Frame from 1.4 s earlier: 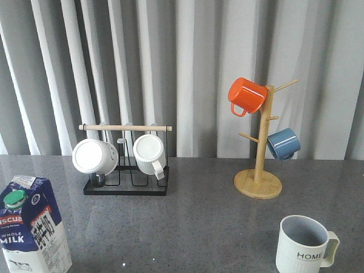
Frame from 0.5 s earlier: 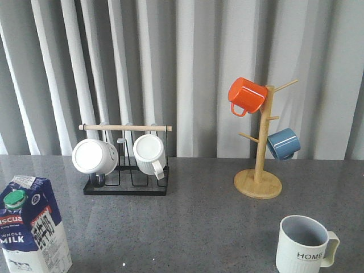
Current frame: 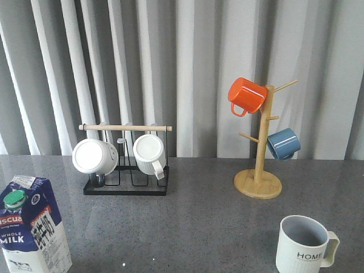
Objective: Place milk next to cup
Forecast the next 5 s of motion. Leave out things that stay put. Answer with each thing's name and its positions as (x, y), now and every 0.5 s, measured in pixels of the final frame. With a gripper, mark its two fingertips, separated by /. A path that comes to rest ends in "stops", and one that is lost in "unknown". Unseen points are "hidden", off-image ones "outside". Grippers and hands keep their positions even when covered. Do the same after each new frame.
white HOME mug: (305, 245) (305, 245) (305, 245) (305, 245) (305, 245) (305, 245) (305, 245) (305, 245) (306, 245) (306, 241) (290, 232)
robot's right gripper: outside outside outside outside outside outside (360, 263)/outside (341, 266)/outside (327, 261)/(347, 255) (335, 250)/(337, 250) (308, 228)/(309, 228)

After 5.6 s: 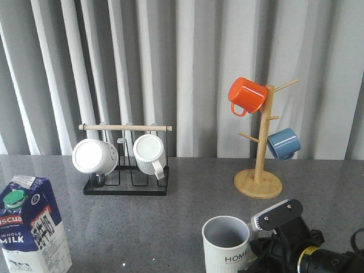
robot's right gripper: (254, 250)/(255, 249) (255, 256)/(260, 253) (258, 265)/(273, 257) (291, 243)/(310, 236) (363, 249)/outside outside outside outside outside outside outside

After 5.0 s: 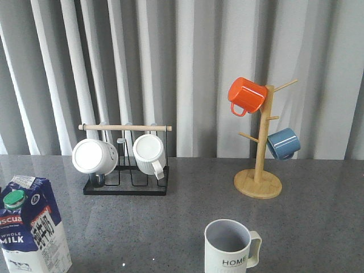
blue and white milk carton: (33, 227) (33, 227) (33, 227) (41, 222) (62, 210) (124, 215) (162, 216) (163, 216) (165, 220) (166, 224) (170, 224)
robot's left gripper: outside outside/(18, 185) (4, 187)/(34, 195) (20, 202)/(39, 207) (47, 176)/(65, 180) (126, 175)/(141, 181) (146, 185)/(161, 191) (148, 186)/(163, 192) (151, 195)/(166, 200) (152, 195)/(166, 201) (148, 198)/(172, 208)

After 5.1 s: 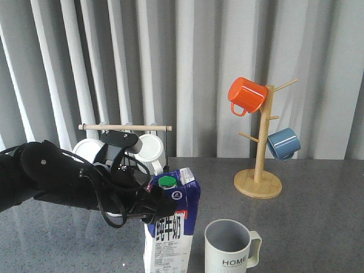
blue and white milk carton: (170, 224) (162, 225) stops
robot's left gripper: (148, 198)/(172, 207) (139, 171)/(164, 180) (94, 170)/(113, 179) outside outside outside outside outside outside stops

